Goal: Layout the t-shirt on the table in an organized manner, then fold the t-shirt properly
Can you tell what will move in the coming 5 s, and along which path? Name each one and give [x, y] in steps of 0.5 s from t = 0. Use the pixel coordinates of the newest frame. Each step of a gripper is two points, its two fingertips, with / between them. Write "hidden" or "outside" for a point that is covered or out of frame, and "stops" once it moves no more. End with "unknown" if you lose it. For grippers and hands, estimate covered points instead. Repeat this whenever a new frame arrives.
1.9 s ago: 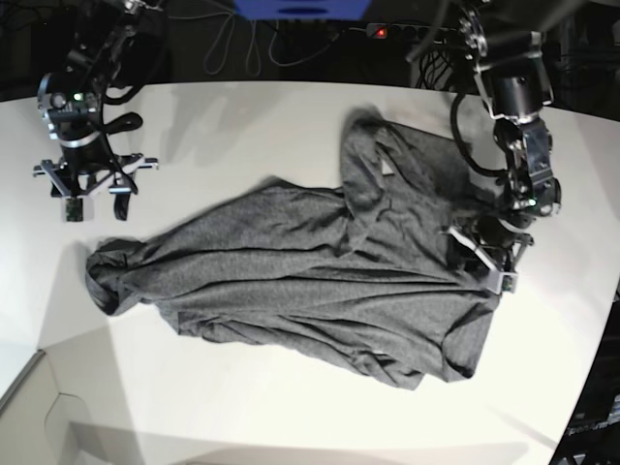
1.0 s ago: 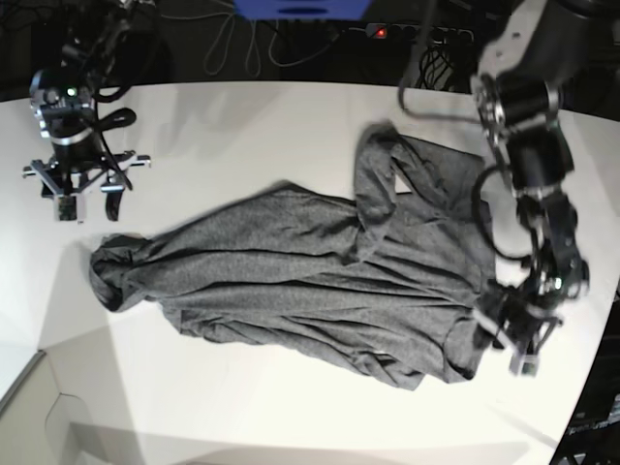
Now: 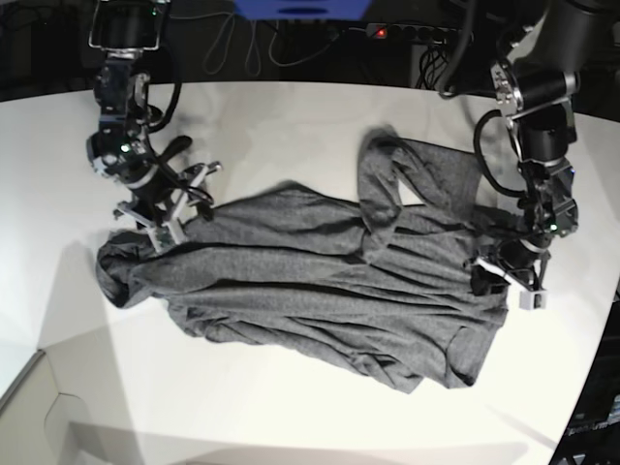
robot's left gripper: [487, 287]/[475, 288] [491, 292]/[479, 293] [506, 300]/[491, 297] [498, 240]/[482, 236] [501, 231]/[486, 225] [497, 228]/[484, 223] [500, 251]/[499, 251] [497, 217]/[497, 217] [467, 178]/[466, 178] [464, 164]/[452, 155] [490, 190]/[463, 172]
robot's right gripper: [207, 215]/[181, 225] [157, 199]/[130, 207] [167, 216]/[139, 223] [167, 209]/[139, 216] [166, 209]/[138, 216] [166, 209]/[138, 216] [166, 209]/[138, 216] [167, 207]/[139, 214] stops

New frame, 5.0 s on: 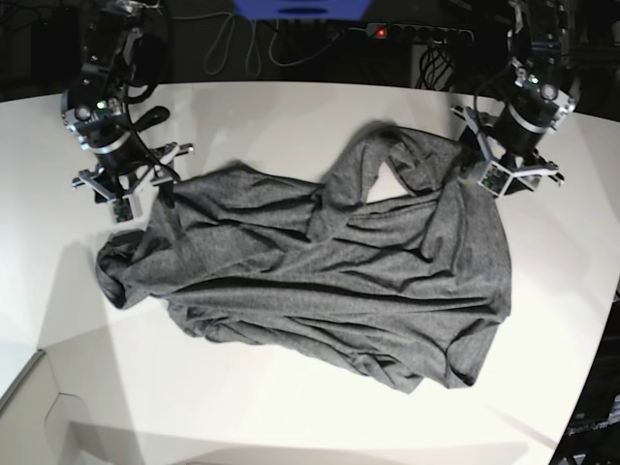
robot's left gripper: [490, 191]/[464, 173] [469, 171]/[446, 150] [470, 174]/[449, 152] [448, 171]/[436, 160] [452, 171]/[450, 169] [484, 179]/[482, 178] [485, 184]/[484, 183] [499, 184]/[497, 183] stops
robot's right gripper: [170, 204]/[142, 211] [170, 205]/[142, 212] [169, 207]/[141, 214] [169, 209]/[141, 216] [140, 254]/[112, 262] [152, 277]/[121, 290] [129, 284]/[128, 284] [83, 251]/[82, 251] [132, 267]/[100, 278] [129, 269]/[124, 270] [75, 263]/[73, 263]

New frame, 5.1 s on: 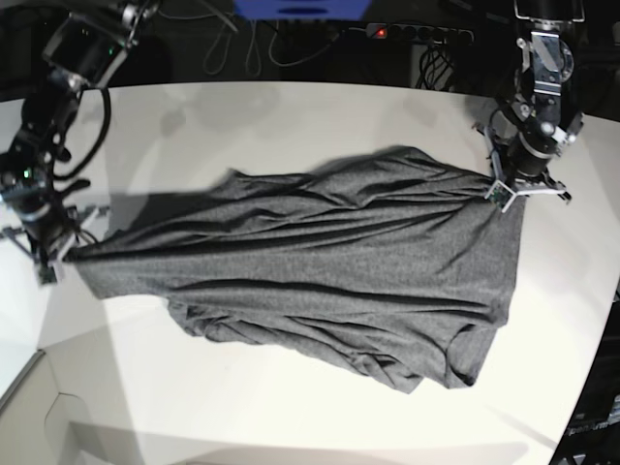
grey t-shirt: [340, 264] [337, 262] [335, 260] [335, 260] [334, 260] [328, 254] [323, 245] [323, 244] [323, 244] [326, 255] [322, 288]
robot's left gripper: [498, 185]/[497, 183] [505, 184]/[504, 183] [507, 185]/[506, 183] [509, 187]/[508, 186] [511, 193]/[509, 192] [518, 212]/[517, 211] [516, 209]/[514, 208] [511, 208]/[509, 206] [511, 208]/[510, 207] [511, 209]/[510, 208] [516, 242]/[514, 241]
robot's right gripper: [72, 256]/[71, 256] [80, 218]/[77, 219] [210, 189]/[181, 202] [266, 172]/[240, 187] [243, 171]/[241, 172] [233, 128]/[231, 129] [227, 110]/[213, 120] [204, 182]/[173, 199] [224, 163]/[199, 182] [178, 183]/[176, 185] [150, 225]/[148, 226]

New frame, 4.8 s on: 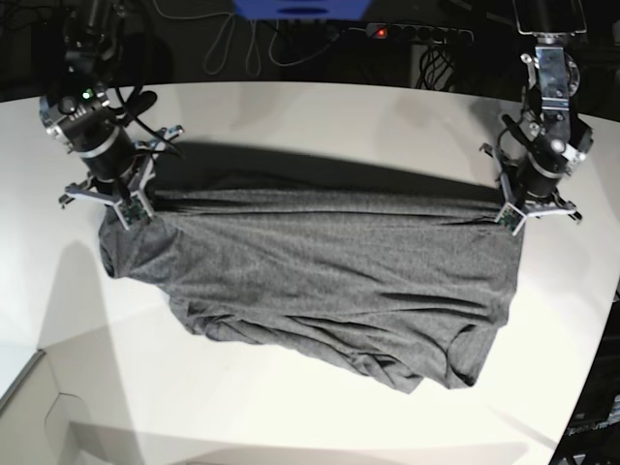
grey t-shirt: [331, 271] [309, 313] [296, 368] [288, 424] [352, 396] [411, 360] [462, 313] [484, 295] stops
robot's left gripper: [511, 212]/[509, 211] [529, 326]/[528, 325] outside outside [526, 448]/[524, 447] [612, 307]/[610, 307] outside outside outside stops
robot's right gripper: [150, 204]/[147, 205] [132, 311]/[129, 312] outside outside [100, 411]/[98, 411] [199, 321]/[198, 323] [286, 310]/[265, 330] [372, 312]/[349, 331] [354, 301]/[329, 312] [345, 278]/[323, 294] [337, 274]/[315, 297]

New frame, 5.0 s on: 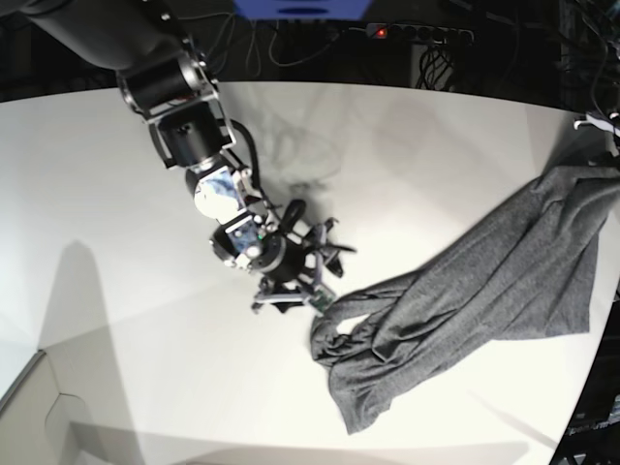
grey t-shirt: [487, 294] [487, 294] [487, 294] [487, 293] [483, 293] [480, 293] [480, 293] [480, 293] [458, 284] [397, 253] [373, 241]
robot's left gripper: outside outside outside outside outside [618, 220]/[616, 220] [613, 218]/[611, 218] [612, 210]/[610, 210] outside/[618, 218] [603, 248]/[601, 248] [601, 243]/[599, 243]
robot's right gripper: [337, 274]/[315, 297] [342, 317]/[317, 341] [335, 303]/[310, 323] [336, 305]/[335, 306] [319, 303]/[318, 304] [235, 264]/[234, 265] [300, 264]/[278, 280] [349, 283]/[319, 309] [279, 266]/[274, 270] [172, 191]/[166, 193] [162, 182]/[132, 194]

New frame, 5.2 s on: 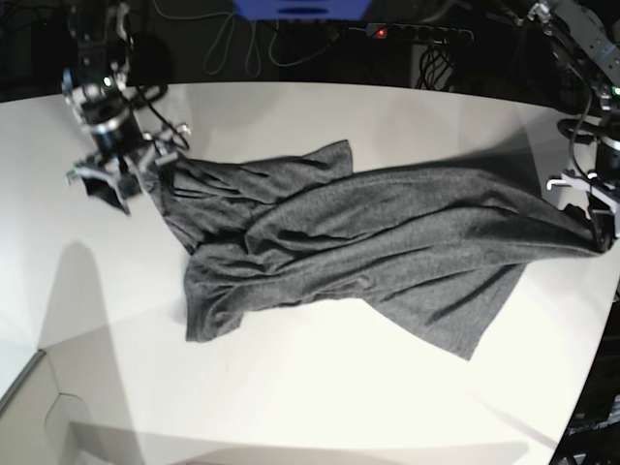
grey t-shirt: [373, 241] [373, 241] [373, 241] [367, 248] [344, 294] [313, 343] [360, 339] [383, 319] [398, 311] [411, 307] [417, 305]
robot's left gripper: [601, 243]/[599, 243] [598, 242]/[596, 241] [599, 242]/[597, 242] [604, 257]/[602, 257] [585, 402]/[583, 401] outside outside [550, 457]/[548, 456] [611, 334]/[609, 334] outside outside
robot's right gripper: [172, 197]/[135, 212] [236, 225]/[204, 247] [226, 244]/[195, 264] [227, 277]/[226, 278] outside outside outside outside [240, 356]/[231, 361] [283, 293]/[257, 307] [265, 270]/[252, 277]

